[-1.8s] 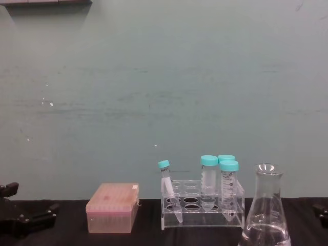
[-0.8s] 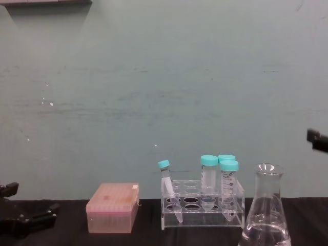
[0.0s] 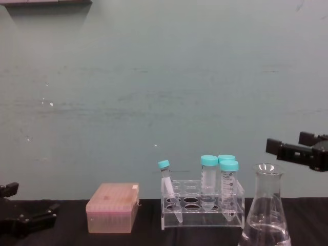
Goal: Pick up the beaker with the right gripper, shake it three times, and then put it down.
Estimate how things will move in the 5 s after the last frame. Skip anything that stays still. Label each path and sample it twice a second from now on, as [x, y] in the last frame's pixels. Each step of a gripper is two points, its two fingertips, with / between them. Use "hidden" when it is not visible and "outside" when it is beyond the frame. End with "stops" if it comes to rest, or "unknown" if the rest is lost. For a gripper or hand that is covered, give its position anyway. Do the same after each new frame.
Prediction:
clear glass conical flask with liquid: [266, 219] [266, 219] [266, 219] [266, 219] [266, 219] [266, 219] [266, 219] [266, 219] [268, 218] [269, 217] [269, 210]
robot's right gripper: [268, 155]/[299, 146] [261, 182]/[293, 171] [253, 193]/[285, 181] [245, 197]/[278, 185] [240, 198]/[274, 188] [236, 199]/[270, 191] [238, 200]/[272, 193] [237, 200]/[271, 192] [238, 199]/[269, 192] [246, 197]/[262, 194] [259, 188]/[275, 184]

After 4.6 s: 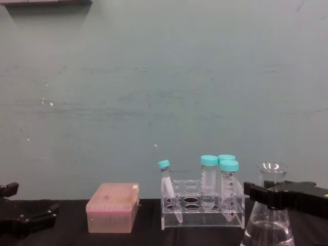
clear glass conical flask with liquid: [269, 217] [269, 208] [269, 200] [270, 191] [261, 186] [286, 178] [310, 170] [317, 175] [304, 192] [299, 197] [295, 201]
robot's right gripper: [246, 197]/[262, 194] [262, 181]/[278, 177] [266, 160]/[282, 156] [265, 155]/[276, 167] [265, 152]/[273, 169] [280, 157]/[295, 147] [288, 163]/[298, 145] [286, 157]/[300, 144] [274, 166]/[289, 161] [269, 175]/[284, 171] [269, 175]/[284, 170]

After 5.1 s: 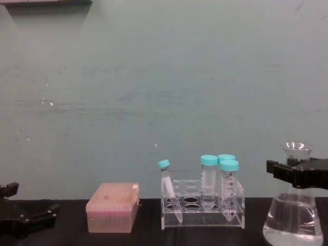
clear glass conical flask with liquid: [294, 202] [291, 202] [271, 201] [279, 200] [299, 201] [299, 201] [300, 201] [298, 202] [296, 202] [295, 202] [286, 197]
robot's right gripper: [269, 175]/[284, 170] [269, 174]/[284, 170] [258, 162]/[271, 172] [263, 159]/[273, 174] [280, 184]/[292, 170] [287, 185]/[295, 165] [276, 171]/[290, 160] [271, 172]/[286, 167] [269, 172]/[284, 167] [269, 172]/[285, 167] [265, 163]/[280, 164]

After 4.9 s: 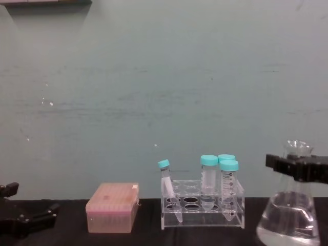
clear glass conical flask with liquid: [292, 202] [265, 179] [287, 192] [303, 187] [317, 176] [304, 187] [297, 193] [298, 193] [298, 193] [292, 196] [284, 200]
robot's right gripper: [267, 169]/[283, 166] [270, 136]/[278, 153] [270, 148]/[282, 158] [282, 163]/[295, 148] [283, 161]/[294, 143] [278, 150]/[293, 144] [272, 155]/[287, 151] [272, 155]/[287, 151] [272, 155]/[288, 151] [269, 159]/[284, 155] [258, 161]/[273, 157]

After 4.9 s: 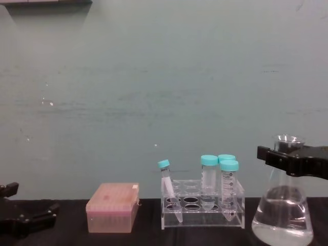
clear glass conical flask with liquid: [284, 199] [281, 204] [278, 208] [275, 212] [273, 214] [272, 215] [271, 216] [270, 217] stops
robot's right gripper: [259, 161]/[274, 157] [255, 169]/[269, 165] [253, 174]/[267, 171] [250, 177]/[264, 173] [248, 181]/[262, 177] [248, 180]/[262, 177] [246, 183]/[261, 180] [245, 184]/[259, 181] [245, 184]/[260, 181] [245, 184]/[259, 181] [240, 185]/[264, 180]

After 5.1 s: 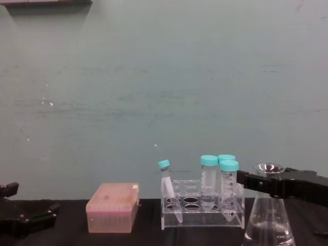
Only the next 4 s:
robot's right gripper: [238, 185]/[265, 180] [236, 186]/[268, 179] [236, 186]/[268, 179] [242, 180]/[275, 172] [249, 149]/[283, 145] [300, 136]/outside [313, 173]/outside [313, 181]/outside [313, 180]/outside

